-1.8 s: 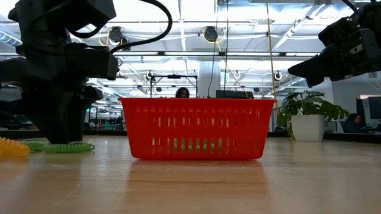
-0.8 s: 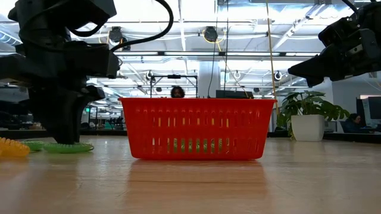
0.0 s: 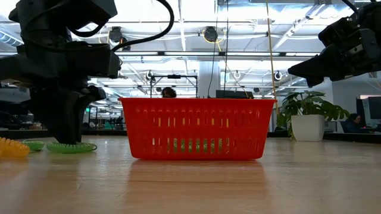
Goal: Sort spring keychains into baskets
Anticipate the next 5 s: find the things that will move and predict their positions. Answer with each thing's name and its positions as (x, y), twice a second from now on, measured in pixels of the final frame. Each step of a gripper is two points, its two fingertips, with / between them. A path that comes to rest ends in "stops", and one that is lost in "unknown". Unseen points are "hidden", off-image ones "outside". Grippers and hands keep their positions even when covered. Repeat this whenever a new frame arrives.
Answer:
green spring keychain: (71, 147) (71, 147) (72, 146) (73, 144) (76, 137) (95, 109) (114, 80) (133, 52) (154, 61) (177, 67) (198, 73)
robot's left gripper: (70, 159)/(68, 160) (70, 159)/(68, 160) (69, 160)/(68, 160) (77, 140)/(76, 140) (79, 130)/(77, 130) (95, 87)/(93, 87) (100, 74)/(98, 73) (134, 50)/(132, 49) (158, 60)/(157, 59) (174, 40)/(173, 39) (191, 77)/(190, 77)

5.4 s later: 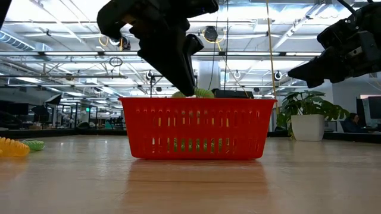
green spring keychain: (193, 98) (191, 108) (189, 114) (190, 125) (192, 139) (193, 144) stops
robot's left gripper: (192, 93)/(190, 93) (191, 97)/(189, 97) (187, 101)/(185, 101) (191, 99)/(189, 99) (192, 100)/(185, 100) (140, 86)/(128, 81) (78, 115)/(68, 112) (23, 141)/(13, 140) (25, 148)/(18, 150) (39, 149)/(32, 153) (47, 148)/(40, 152)

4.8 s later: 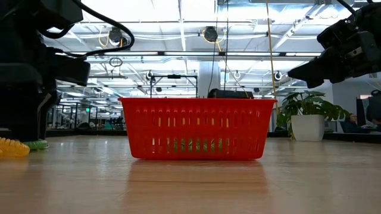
green spring keychain: (29, 145) (33, 145) (36, 145) (38, 144) (38, 144) (39, 143) (67, 109) (103, 66) (143, 41) (172, 50) (181, 60)
robot's left gripper: (45, 148)/(38, 152) (47, 149)/(43, 151) (49, 149)/(48, 150) (50, 149)/(49, 149) (50, 149)/(49, 149) (50, 149)/(49, 149) (68, 134)/(67, 135) (109, 87)/(107, 85) (165, 42)/(163, 39) (194, 53)/(193, 51) (195, 60)/(194, 57)

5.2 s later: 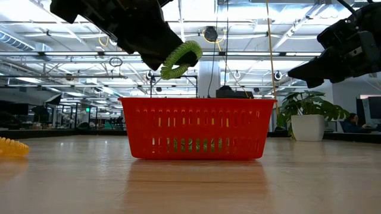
green spring keychain: (181, 60) (183, 62) (203, 78) (211, 106) (219, 133) (223, 144) stops
robot's left gripper: (195, 60)/(194, 58) (196, 61)/(195, 59) (198, 65)/(196, 59) (188, 73)/(184, 63) (79, 69)/(55, 50) (20, 108)/outside (7, 134)/outside (5, 144)/outside (8, 144)/outside outside outside

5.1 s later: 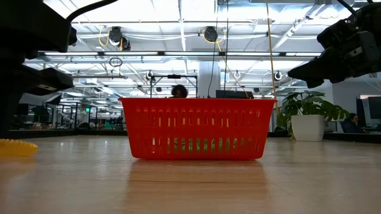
orange spring keychain: (12, 147) (22, 146) (60, 124) (122, 77) (156, 59) (172, 62) (189, 65) (195, 67) (194, 69) hidden hidden
robot's left gripper: outside (8, 143)/(7, 143) (52, 118)/(50, 118) (119, 54)/(117, 54) (163, 66)/(162, 65) (192, 62)/(192, 62) (196, 62)/(196, 62) (196, 62)/(196, 62) (195, 84)/(195, 84) (194, 102)/(194, 102) (194, 102)/(194, 102)

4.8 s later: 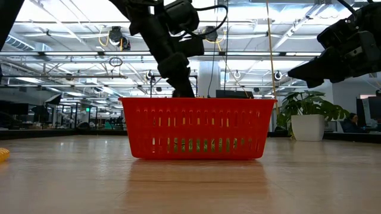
robot's left gripper: (194, 102)/(194, 102) (194, 102)/(194, 102) (193, 102)/(194, 102) (152, 90)/(148, 87) (87, 68)/(70, 58) (30, 36)/outside (22, 109)/outside outside outside outside outside

